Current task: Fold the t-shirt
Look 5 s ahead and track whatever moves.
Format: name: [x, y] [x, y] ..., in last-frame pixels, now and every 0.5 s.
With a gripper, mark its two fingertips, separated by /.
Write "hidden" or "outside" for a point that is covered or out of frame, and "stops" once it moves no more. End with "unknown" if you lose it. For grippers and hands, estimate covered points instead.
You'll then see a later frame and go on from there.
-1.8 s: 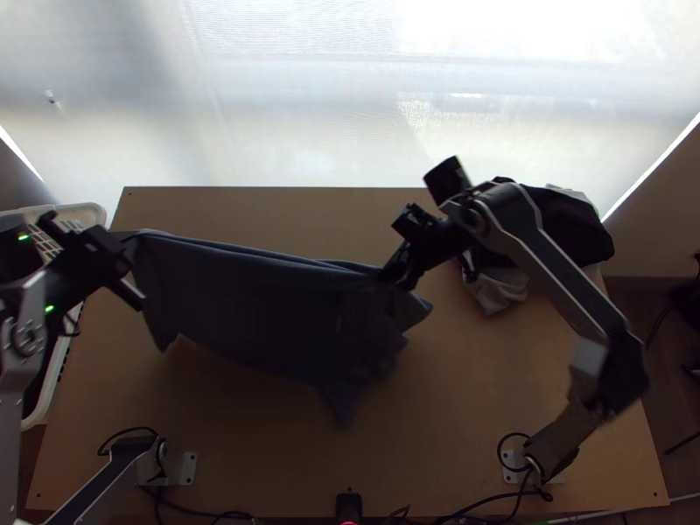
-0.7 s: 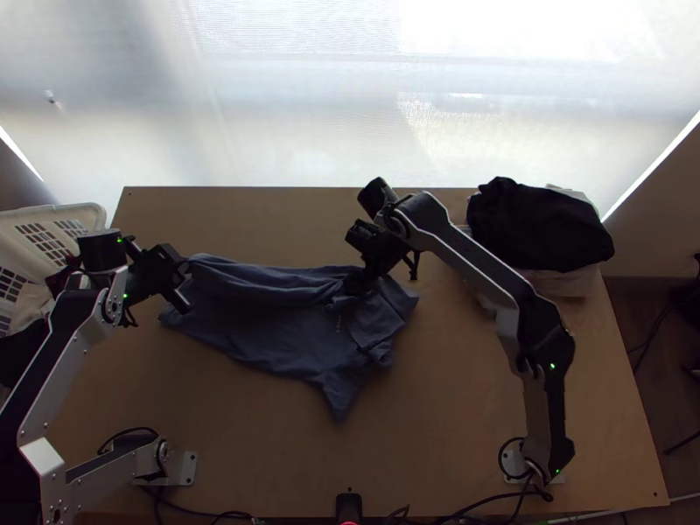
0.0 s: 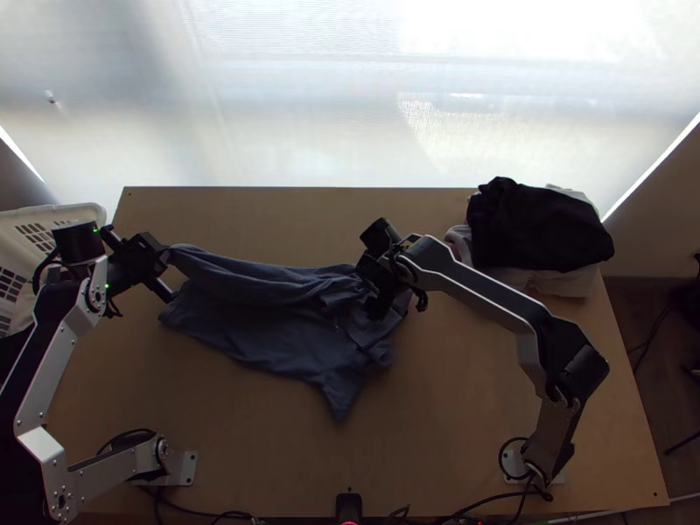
blue t-shirt: [293, 322] [292, 320] [290, 319] [279, 306] [292, 294] [304, 344] [304, 351] [301, 343] [306, 350] [307, 328] [309, 307]
robot's left gripper: [174, 251]/[174, 251] [169, 248]/[169, 248] [163, 247]/[163, 247] [122, 232]/[122, 232] [70, 229]/[70, 229] [88, 296]/[88, 296] [88, 341]/[88, 341] [60, 289]/[60, 289] [84, 317]/[84, 317] [159, 246]/[159, 246] [217, 233]/[217, 233]
robot's right gripper: [369, 308]/[386, 277] [378, 308]/[394, 277] [383, 300]/[384, 297] [396, 273]/[397, 272] [433, 280]/[434, 278] [472, 334]/[472, 332] [481, 364]/[482, 362] [477, 312]/[478, 310] [483, 314]/[484, 312] [418, 274]/[419, 273] [403, 238]/[404, 237]

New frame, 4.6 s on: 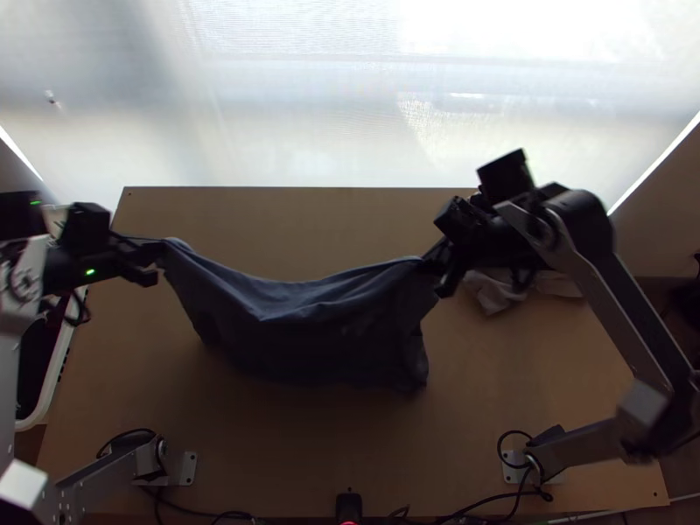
blue t-shirt: [306, 322] [310, 304] [314, 286] [318, 268] stops
robot's left gripper: [177, 248]/[177, 248] [222, 223]/[222, 223] [223, 209]/[223, 209] [203, 193]/[229, 201] [201, 203]/[225, 227] [205, 258]/[222, 293] [212, 286]/[223, 322] [215, 286]/[227, 320] [227, 305]/[235, 341] [237, 292]/[247, 326] [239, 305]/[240, 307]
robot's right gripper: [410, 268]/[410, 267] [401, 226]/[402, 225] [415, 210]/[416, 209] [409, 208]/[433, 193] [400, 245]/[422, 225] [411, 316]/[427, 285] [409, 341]/[421, 311] [398, 334]/[410, 305] [396, 325]/[408, 297] [395, 324]/[407, 296] [397, 316]/[403, 302]

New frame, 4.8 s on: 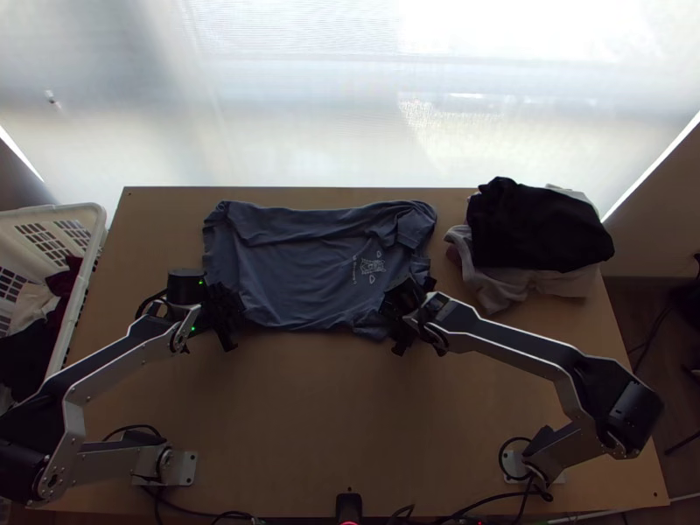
blue t-shirt: [318, 268] [317, 277] [315, 294] [312, 324] [304, 296] [311, 279] [318, 266] [319, 268] [319, 280] [319, 287] [320, 289]
robot's left gripper: [238, 297]/[244, 313] [229, 308]/[229, 308] [207, 334]/[207, 334] [176, 322]/[176, 322] [147, 204]/[147, 204] [199, 182]/[199, 182] [216, 172]/[216, 172] [224, 182]/[224, 182] [221, 218]/[221, 218] [214, 241]/[214, 241] [218, 259]/[229, 276]
robot's right gripper: [396, 321]/[406, 297] [405, 313]/[405, 312] [423, 347]/[423, 346] [447, 342]/[447, 341] [462, 241]/[463, 240] [414, 214]/[415, 214] [418, 180]/[419, 179] [411, 200]/[412, 200] [415, 228]/[416, 227] [421, 238]/[421, 237] [418, 270]/[423, 261]

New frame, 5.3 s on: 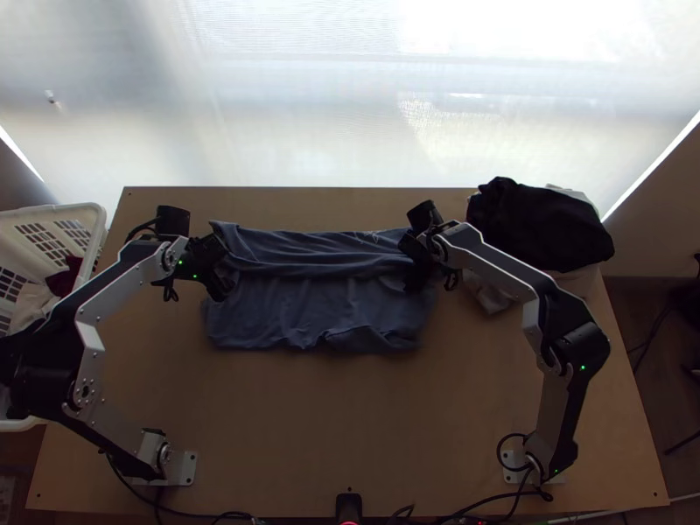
blue t-shirt: [320, 289] [321, 289] [323, 289] [323, 289] [323, 289] [324, 289] [324, 296] [324, 317] [324, 324] [324, 317] [325, 312]
robot's left gripper: [213, 261]/[231, 287] [187, 266]/[206, 299] [221, 326]/[230, 366] [235, 337]/[240, 374] [230, 316]/[237, 350] [231, 316]/[235, 330] [218, 328]/[218, 328] [197, 365]/[197, 365] [219, 345]/[219, 345] [228, 306]/[228, 306] [238, 306]/[238, 306]
robot's right gripper: [410, 283]/[427, 259] [423, 282]/[449, 252] [407, 353]/[421, 313] [396, 368]/[405, 329] [390, 356]/[400, 320] [394, 332]/[398, 318] [399, 343]/[399, 342] [419, 378]/[419, 377] [419, 360]/[419, 359] [423, 329]/[424, 328] [426, 324]/[426, 323]

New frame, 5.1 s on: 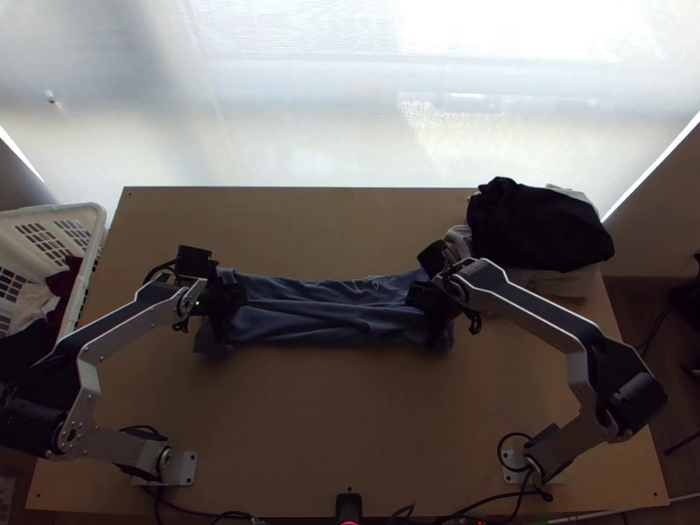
robot's left gripper: [239, 306]/[239, 306] [233, 290]/[238, 306] [203, 277]/[217, 310] [179, 265]/[195, 298] [164, 241]/[198, 268] [202, 306]/[233, 321] [218, 322]/[242, 356] [237, 330]/[249, 363] [246, 341]/[250, 372] [229, 334]/[233, 366] [225, 304]/[233, 337]
robot's right gripper: [426, 323]/[426, 322] [415, 317]/[420, 307] [419, 328]/[434, 300] [432, 319]/[451, 291] [430, 297]/[435, 288] [387, 290]/[387, 290] [378, 288]/[378, 288] [387, 276]/[387, 276] stops

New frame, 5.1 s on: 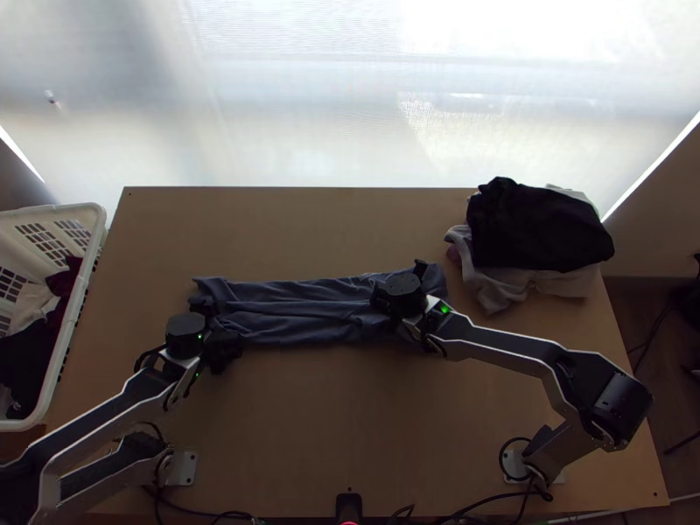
blue t-shirt: [323, 311] [324, 308] [325, 306] [331, 304] [343, 305] [359, 306] [378, 309] [387, 311] [390, 316] [395, 320] [398, 320]
robot's left gripper: [225, 298]/[232, 331] [223, 302]/[226, 324] [222, 299]/[222, 300] [232, 279]/[233, 280] [281, 276]/[281, 277] [318, 274]/[318, 275] [375, 291]/[374, 293] [422, 306]/[421, 307] [443, 320]/[427, 340] [451, 306]/[442, 343] [400, 283]/[397, 325]
robot's right gripper: [389, 277]/[389, 277] [388, 283]/[388, 283] [383, 294]/[383, 294] [378, 298]/[378, 298] [374, 303]/[374, 303] [408, 266]/[408, 266] [455, 277]/[455, 277] [495, 284]/[495, 284] [510, 283]/[510, 283] [513, 285]/[513, 285] [514, 287]/[514, 287]

